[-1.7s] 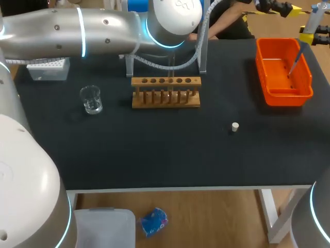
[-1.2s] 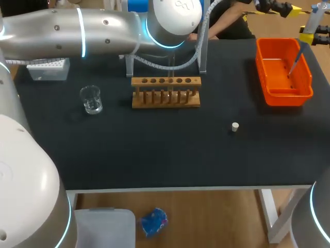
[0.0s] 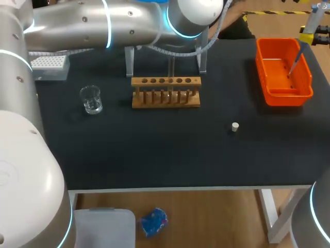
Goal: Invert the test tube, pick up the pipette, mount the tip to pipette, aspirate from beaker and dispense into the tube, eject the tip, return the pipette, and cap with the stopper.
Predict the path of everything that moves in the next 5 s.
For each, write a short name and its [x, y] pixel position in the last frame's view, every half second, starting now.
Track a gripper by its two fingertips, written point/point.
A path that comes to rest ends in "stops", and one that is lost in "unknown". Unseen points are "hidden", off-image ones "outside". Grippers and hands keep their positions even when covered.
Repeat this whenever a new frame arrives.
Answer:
robot's left gripper: outside outside outside outside outside [320, 1]/[320, 1] [319, 2]/[319, 2] [320, 4]/[320, 4] [318, 6]/[318, 6] [316, 8]/[316, 8] [315, 12]/[315, 12]

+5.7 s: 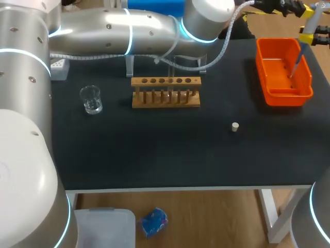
robot's left gripper: [314, 12]/[314, 12] [309, 9]/[309, 9] outside outside outside outside [316, 2]/[316, 2] [316, 4]/[316, 4] [317, 6]/[317, 6] [317, 9]/[317, 9] [316, 12]/[316, 12]

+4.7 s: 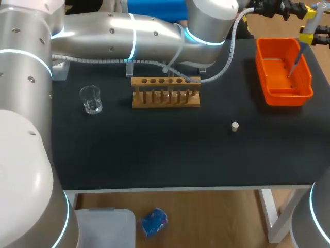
clear pipette tip: [292, 71] [293, 71] [293, 71] [294, 71] [294, 71] [294, 71] [294, 71] [295, 71] [296, 72] [296, 73] [294, 78]
robot's left gripper: [317, 12]/[317, 12] [316, 13]/[316, 13] [309, 15]/[309, 15] [310, 4]/[310, 4] outside outside outside [318, 1]/[318, 1] [316, 3]/[316, 3] [315, 6]/[315, 6] [316, 10]/[316, 10]

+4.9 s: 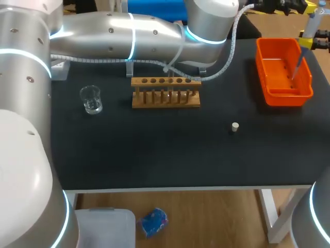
grey and blue pipette: [310, 33] [310, 33] [310, 31] [310, 30] [310, 28] [310, 28] [310, 28] [310, 28] [312, 30] [325, 44] [322, 52]
clear pipette tip: [295, 74] [290, 95] stops
robot's left gripper: [316, 8]/[316, 8] [317, 10]/[317, 10] [317, 1]/[317, 1] outside outside/[311, 5] [281, 5]/[294, 21] [269, 19]/[283, 35] [269, 20]/[283, 36] [268, 20]/[282, 37] [268, 20]/[282, 37] [263, 31]/[275, 49]
robot's right gripper: [297, 39]/[297, 34] [297, 39]/[297, 34] [297, 36]/[297, 31] [297, 36]/[298, 31] [297, 36]/[298, 31] [297, 36]/[298, 31] [297, 36]/[298, 31] [297, 36]/[298, 31] [297, 36]/[297, 31] [319, 51]/[318, 45] [309, 60]/[308, 54]

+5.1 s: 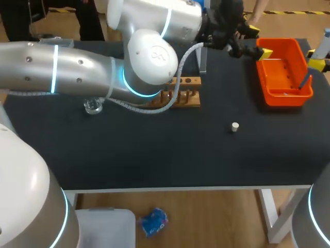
grey and blue pipette: [321, 54] [305, 56] [290, 59] [281, 61] [275, 64] [261, 70] [247, 76] [238, 76] [230, 75] stops
robot's left gripper: [259, 34]/[271, 52] [241, 50]/[252, 68] [233, 59]/[244, 78] [232, 59]/[243, 78] [234, 62]/[243, 82] [232, 65]/[242, 85] [232, 65]/[242, 85] [232, 65]/[242, 85] [232, 65]/[242, 85] [234, 70]/[239, 79] [235, 72]/[237, 77]
robot's right gripper: [306, 61]/[305, 55] [286, 65]/[285, 59] [268, 70]/[267, 64] [267, 70]/[265, 64] [263, 78]/[261, 72] [249, 88]/[247, 81] [235, 89]/[232, 83] [226, 90]/[223, 84] [219, 89]/[215, 84] stops

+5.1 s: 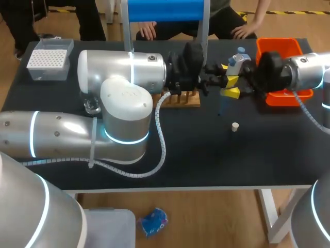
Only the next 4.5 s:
grey and blue pipette: [232, 76] [231, 77] [231, 77] [231, 77] [229, 76] [218, 73] [191, 75] [178, 75] [163, 63] [134, 40]
robot's left gripper: [235, 72]/[238, 78] [235, 72]/[238, 78] [235, 72]/[238, 78] [235, 72]/[238, 78] [235, 72]/[238, 78] [221, 68]/[225, 74] [189, 69]/[194, 74] [182, 71]/[186, 76] [164, 57]/[169, 62] [134, 37]/[139, 41]
robot's right gripper: [222, 92]/[216, 81] [238, 98]/[229, 77] [258, 107]/[250, 86] [275, 121]/[269, 100] [277, 126]/[271, 104] stops

